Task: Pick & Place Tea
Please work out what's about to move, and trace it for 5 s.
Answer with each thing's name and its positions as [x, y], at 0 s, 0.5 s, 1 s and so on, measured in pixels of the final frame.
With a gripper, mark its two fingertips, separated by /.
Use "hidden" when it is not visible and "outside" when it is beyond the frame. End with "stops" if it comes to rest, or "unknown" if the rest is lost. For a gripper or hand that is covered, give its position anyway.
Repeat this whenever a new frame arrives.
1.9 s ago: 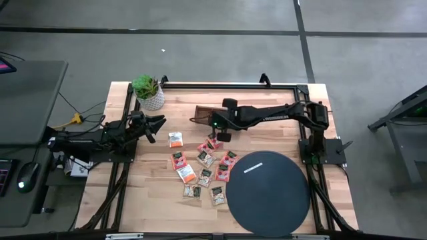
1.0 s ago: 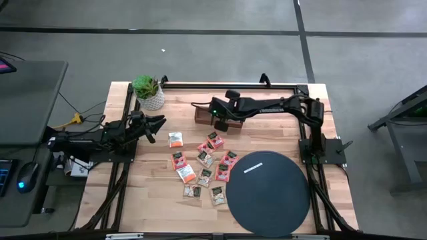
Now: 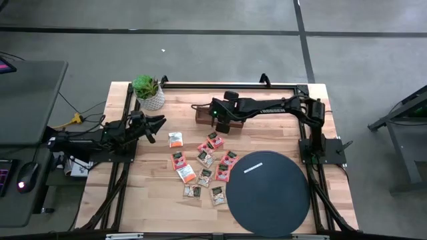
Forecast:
robot's right gripper: [220, 115]/[221, 109] [212, 140]/[211, 133] [202, 151]/[199, 144] [202, 158]/[198, 151] [204, 158]/[200, 151] [204, 159]/[201, 153] [202, 157]/[202, 156] [195, 149]/[195, 149] [203, 122]/[203, 122] [213, 107]/[213, 107] [214, 109]/[214, 109]

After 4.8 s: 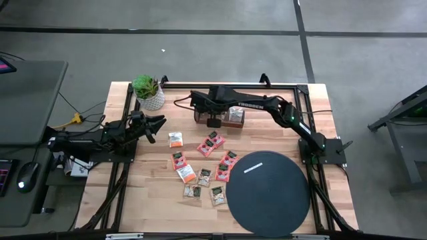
robot's right gripper: [214, 108]/[214, 108] [215, 108]/[215, 108] [215, 104]/[215, 104] [218, 112]/[218, 112] [222, 110]/[222, 110] [220, 110]/[220, 110] [219, 113]/[219, 110] [218, 114]/[219, 107] [209, 136]/[212, 130] [209, 147]/[212, 140] [207, 149]/[212, 141]

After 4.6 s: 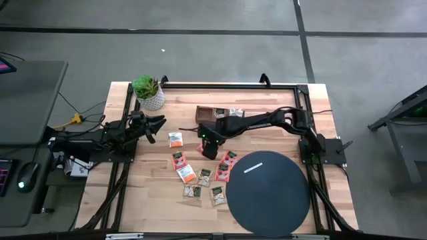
robot's right gripper: [208, 147]/[212, 140] [207, 149]/[212, 141] [207, 149]/[210, 144] [209, 148]/[209, 147] [200, 148]/[200, 148] [197, 139]/[197, 139] [200, 131]/[200, 131] [202, 114]/[203, 114] [207, 102]/[207, 102] [208, 108]/[208, 108] [208, 110]/[208, 106]

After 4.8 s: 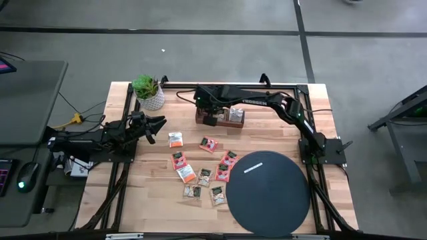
robot's right gripper: [208, 109]/[208, 108] [205, 117]/[206, 109] [204, 138]/[200, 131] [203, 145]/[198, 139] [204, 146]/[200, 140] [207, 149]/[203, 143] [207, 146]/[206, 144] [205, 143]/[205, 143] [196, 125]/[196, 125] [198, 107]/[198, 107] [202, 106]/[202, 106]

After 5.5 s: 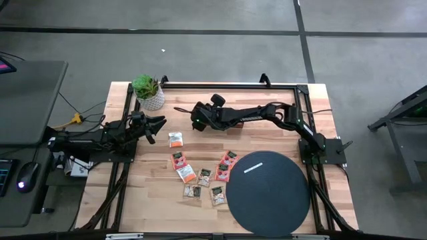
robot's right gripper: [203, 106]/[203, 106] [201, 106]/[201, 106] [200, 108]/[200, 108] [199, 109]/[203, 103] [212, 124]/[215, 118] [223, 147]/[227, 142] [228, 156]/[233, 149] [228, 158]/[233, 151] [228, 161]/[233, 153] [229, 159]/[233, 154] [233, 156]/[233, 156]

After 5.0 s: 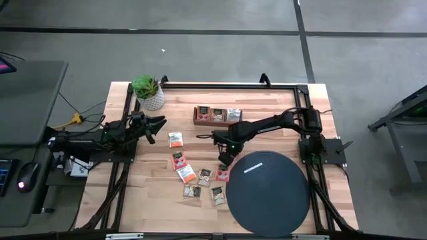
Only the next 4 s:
pink tea bag: [230, 159] hidden hidden hidden hidden hidden hidden hidden [202, 115]
robot's right gripper: [233, 156]/[233, 156] [226, 140]/[226, 140] [215, 113]/[215, 113] [204, 105]/[204, 105] [202, 109]/[202, 109] [203, 110]/[203, 110] [202, 112]/[202, 110] [201, 113]/[201, 108] [208, 135]/[209, 130]

